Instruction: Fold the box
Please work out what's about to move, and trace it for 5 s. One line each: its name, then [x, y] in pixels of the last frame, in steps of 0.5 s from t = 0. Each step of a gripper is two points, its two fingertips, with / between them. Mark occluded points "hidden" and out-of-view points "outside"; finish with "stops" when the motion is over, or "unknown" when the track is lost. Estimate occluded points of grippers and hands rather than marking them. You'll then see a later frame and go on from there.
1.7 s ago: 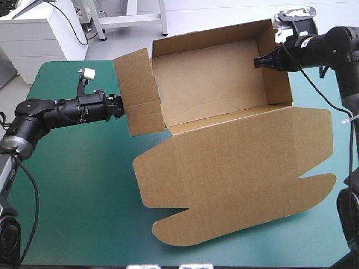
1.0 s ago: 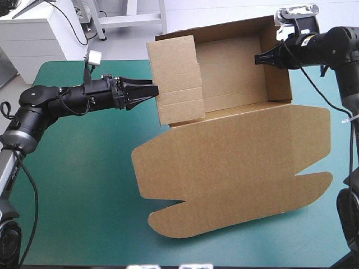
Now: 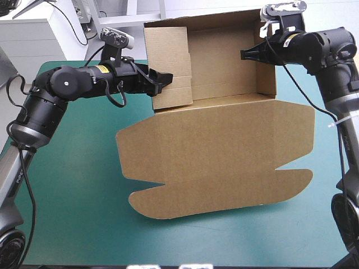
brown cardboard box: [214, 118] [205, 116] [203, 129] [202, 156] [202, 171] [205, 175] [206, 178] stops
left gripper: [170, 82]/[173, 76] [158, 78]/[158, 71] [151, 82]/[145, 76] [151, 100]/[144, 97] [152, 117]/[142, 115] [160, 130]/[140, 126] [159, 131]/[135, 124] [144, 117]/[125, 105] [113, 123]/[105, 99] [81, 178]/[76, 142] [80, 224]/[70, 191]
right gripper: [256, 59]/[263, 58] [248, 61]/[254, 60] [246, 69]/[252, 68] [240, 89]/[246, 88] [229, 104]/[239, 101] [219, 111]/[240, 106] [218, 109]/[239, 101] [229, 97]/[235, 82] [236, 89]/[233, 71] [230, 96]/[234, 83] [222, 112]/[238, 105]

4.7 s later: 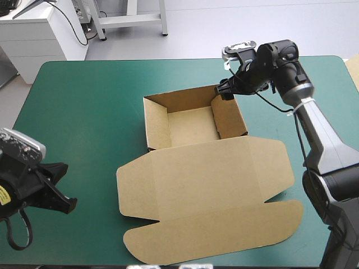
brown cardboard box: [206, 178] [206, 178] [211, 180] [223, 176] [285, 152] [315, 150] [324, 148] stops
left gripper: [74, 205]/[67, 167] [83, 235]/[72, 205] [86, 234]/[74, 205] [86, 234]/[74, 206] [87, 235]/[76, 208] [88, 234]/[78, 207] [90, 234]/[80, 206] [92, 232]/[84, 204] [96, 230]/[89, 201] [96, 231]/[89, 200] [91, 252]/[86, 217]
right gripper: [225, 100]/[234, 91] [221, 119]/[240, 113] [228, 117]/[237, 114] [239, 110]/[245, 107] [318, 96]/[324, 95] outside outside [315, 55]/[332, 61] [276, 116]/[293, 102] [282, 199]/[292, 173] [281, 244]/[291, 210]

